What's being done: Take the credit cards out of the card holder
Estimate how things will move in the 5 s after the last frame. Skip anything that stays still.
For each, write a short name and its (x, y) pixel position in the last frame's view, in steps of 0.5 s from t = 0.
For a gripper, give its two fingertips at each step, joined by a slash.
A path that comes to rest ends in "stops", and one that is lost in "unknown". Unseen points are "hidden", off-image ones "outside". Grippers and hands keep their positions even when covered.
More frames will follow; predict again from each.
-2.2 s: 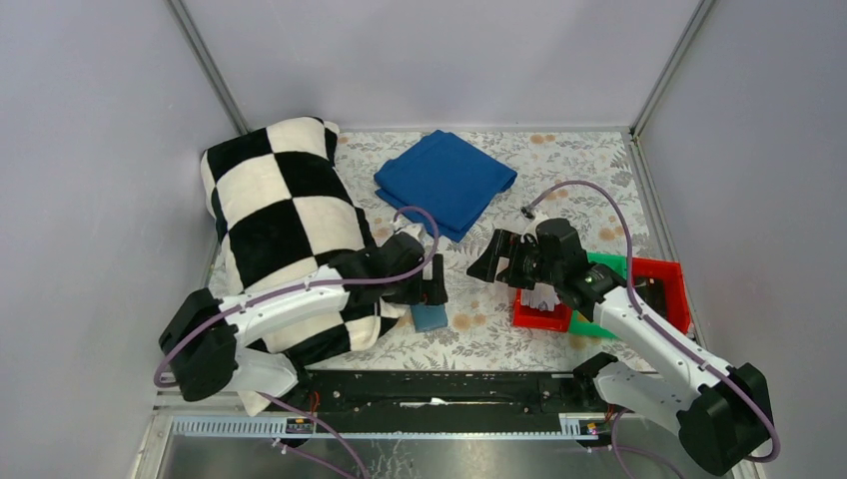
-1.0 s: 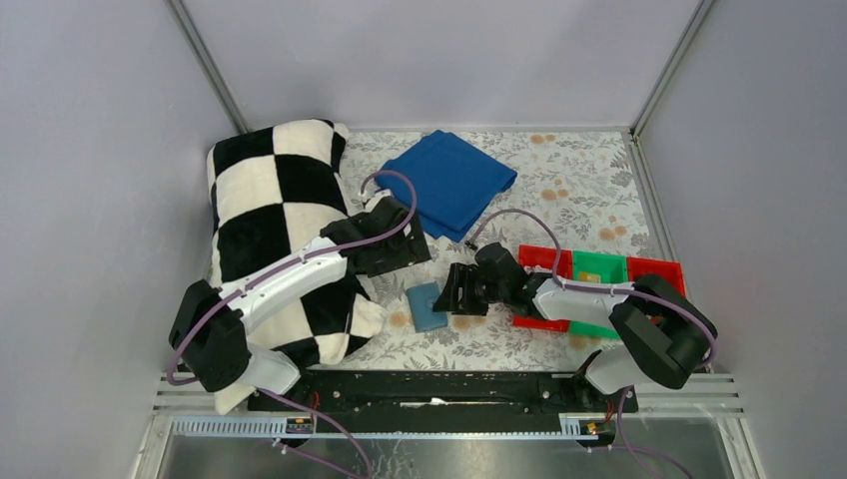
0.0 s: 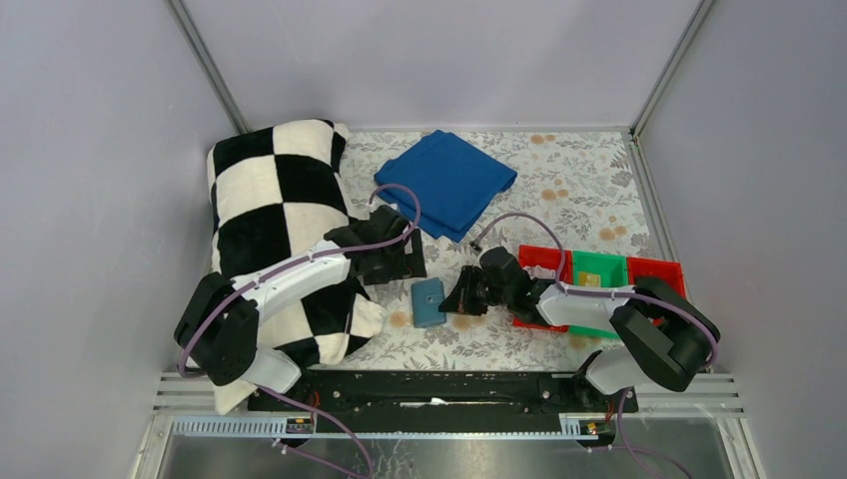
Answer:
blue card holder: (429, 303) (431, 303) (432, 303) (435, 303) (443, 300) stops
robot's left gripper: (389, 280)/(425, 274) (388, 279)/(423, 274) (387, 279)/(423, 274) (400, 298)/(433, 293) (397, 304)/(431, 299) (388, 272)/(423, 267) (376, 276)/(412, 270) (376, 275)/(411, 269) (378, 278)/(413, 272) (399, 306)/(434, 302) (394, 294)/(429, 289)
robot's right gripper: (441, 308)/(441, 308) (439, 307)/(457, 310) (439, 311)/(439, 311) (445, 308)/(445, 308) (459, 307)/(473, 310) (448, 278)/(467, 278) (440, 295)/(460, 293) (445, 291)/(454, 290) (452, 296)/(452, 296) (461, 298)/(461, 298) (443, 290)/(443, 290)

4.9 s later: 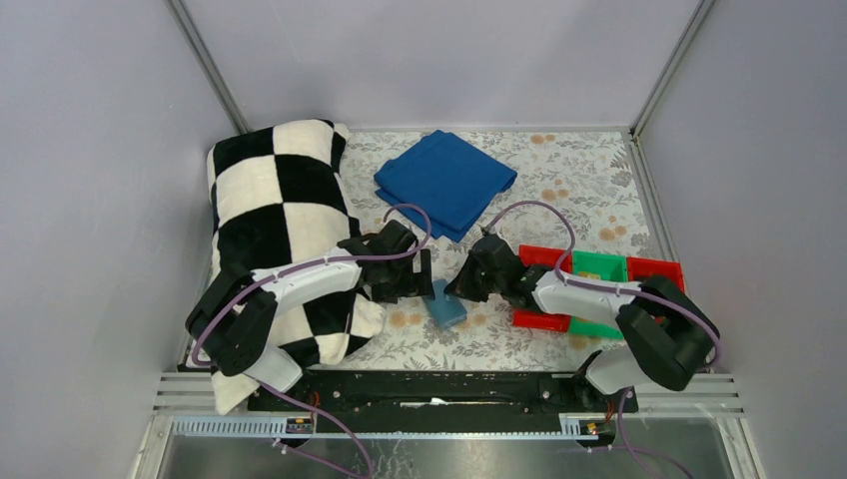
robot's left gripper: (398, 300)/(433, 296) (393, 293)/(428, 288) (394, 296)/(428, 293) (388, 270)/(425, 270) (383, 269)/(419, 269) (382, 269)/(419, 268) (382, 273)/(418, 272) (383, 270)/(419, 269) (373, 264)/(410, 261) (374, 273)/(410, 268) (374, 275)/(410, 271)
robot's right gripper: (447, 289)/(447, 289) (440, 286)/(440, 286) (459, 285)/(459, 285) (453, 283)/(453, 283) (451, 278)/(451, 278) (452, 277)/(452, 277) (471, 286)/(471, 286) (471, 281)/(484, 282) (445, 271)/(470, 270) (423, 307)/(450, 300) (420, 305)/(446, 299)

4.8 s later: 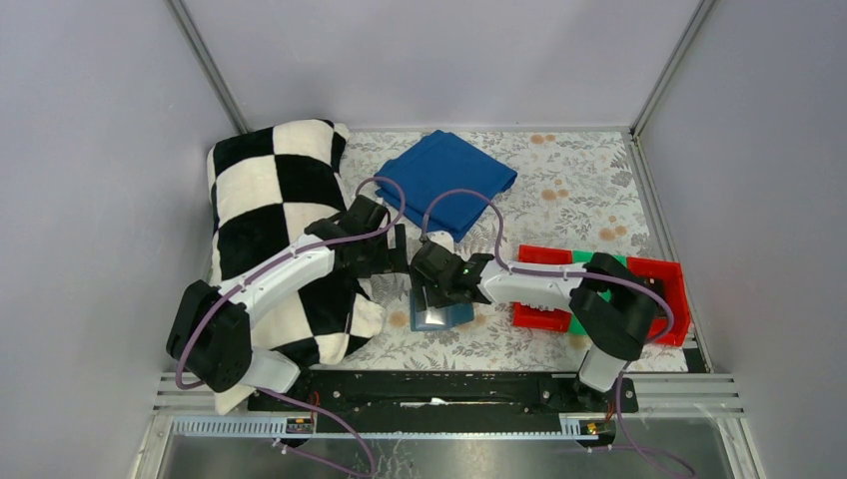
blue card holder: (441, 304) (453, 314) (460, 315) (460, 315) (459, 316) (458, 317) (457, 319) (462, 319) stops
robot's left gripper: (372, 275)/(408, 271) (375, 273)/(411, 269) (372, 272)/(408, 269) (363, 269)/(399, 263) (365, 268)/(400, 262) (367, 267)/(401, 260) (370, 268)/(404, 261) (377, 270)/(411, 265) (382, 273)/(415, 268) (418, 298)/(447, 291) (426, 302)/(454, 294)
robot's right gripper: (418, 304)/(446, 297) (432, 310)/(458, 306) (453, 301)/(479, 300) (425, 302)/(455, 296) (432, 311)/(462, 305) (433, 310)/(458, 305) (437, 313)/(455, 311) (455, 312)/(463, 313) (451, 309)/(471, 311) (460, 310)/(470, 312) (473, 316)/(474, 316)

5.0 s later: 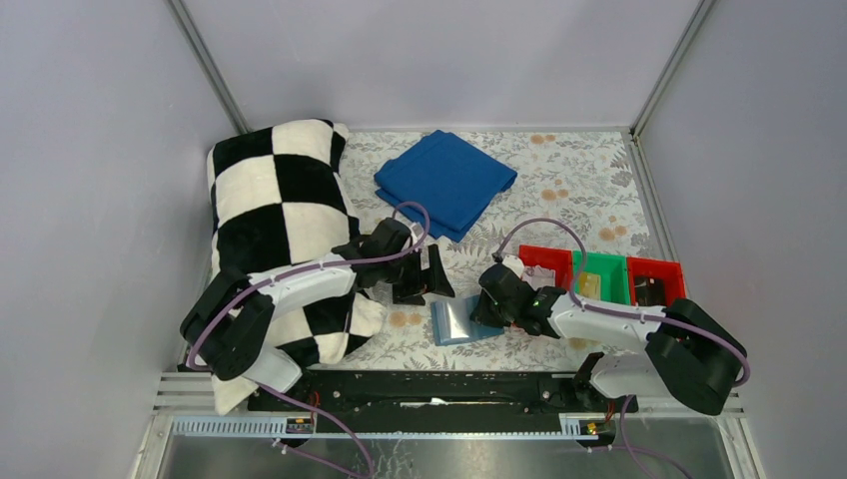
blue card holder: (466, 319) (454, 320) (443, 320) (445, 321) (446, 322) (448, 323) (450, 325) (451, 325) (454, 323) stops
robot's left gripper: (426, 303)/(454, 295) (429, 307)/(456, 299) (416, 309)/(448, 299) (413, 317)/(446, 306) (413, 321)/(446, 311) (419, 326)/(452, 316) (434, 329)/(468, 325) (432, 332)/(466, 327) (440, 296)/(472, 289) (451, 280)/(481, 273) (427, 285)/(456, 278)
robot's right gripper: (473, 316)/(474, 316) (461, 315)/(462, 316) (451, 314)/(451, 314) (451, 314)/(451, 314) (455, 317)/(456, 317) (456, 317)/(457, 317) (457, 317)/(457, 317) (457, 317)/(458, 317) (457, 323)/(458, 323) (464, 319)/(473, 321) (464, 303)/(471, 305)

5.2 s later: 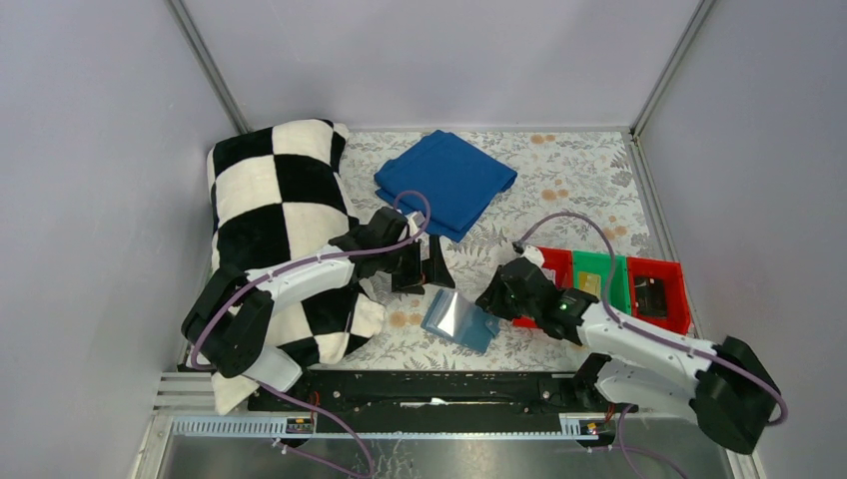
red and green three-bin tray: (601, 294) (601, 294) (601, 294) (596, 291) (592, 289) (591, 288) (590, 288) (593, 284) (599, 275) (604, 269) (605, 267)
robot's left gripper: (426, 292)/(454, 286) (439, 299)/(467, 295) (440, 307)/(468, 303) (441, 308)/(469, 304) (447, 308)/(474, 302) (450, 307)/(476, 302) (459, 304)/(484, 299) (477, 317)/(502, 313) (476, 316)/(502, 312) (446, 296)/(476, 292) (432, 292)/(454, 290)
robot's right gripper: (477, 300)/(484, 302) (496, 319)/(507, 324) (482, 332)/(493, 338) (468, 324)/(478, 329) (462, 319)/(472, 324) (466, 316)/(492, 327) (496, 318)/(527, 330) (518, 296)/(549, 314) (520, 292)/(550, 309) (501, 266)/(531, 277) (474, 311)/(487, 316)

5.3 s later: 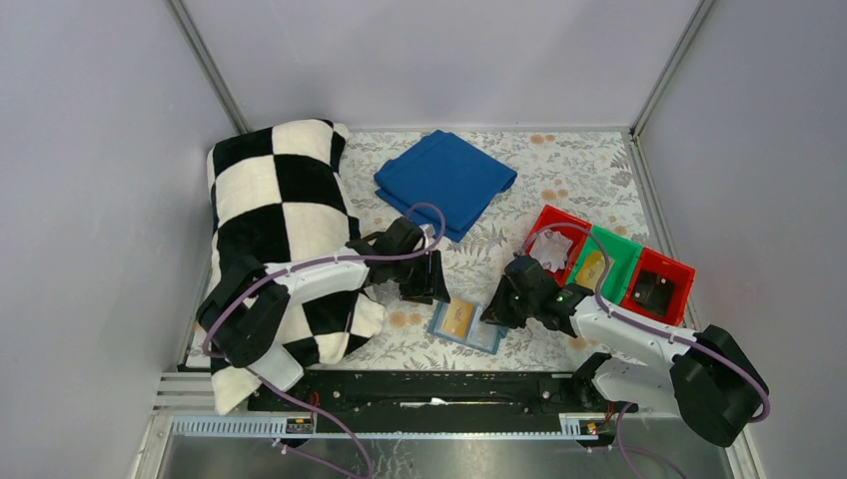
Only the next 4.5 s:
robot's left gripper: (434, 303)/(450, 301) (443, 310)/(455, 309) (440, 310)/(453, 309) (437, 304)/(451, 303) (442, 307)/(455, 306) (445, 310)/(455, 309) (446, 311)/(454, 310) (449, 312)/(452, 312) stops
robot's right gripper: (482, 317)/(486, 319) (481, 319)/(484, 320) (471, 306)/(473, 307) (477, 304)/(482, 306) (473, 312)/(478, 315) (470, 313)/(475, 316) (468, 312)/(473, 315) (467, 312)/(472, 315) (474, 310)/(481, 314) (475, 312)/(483, 317)

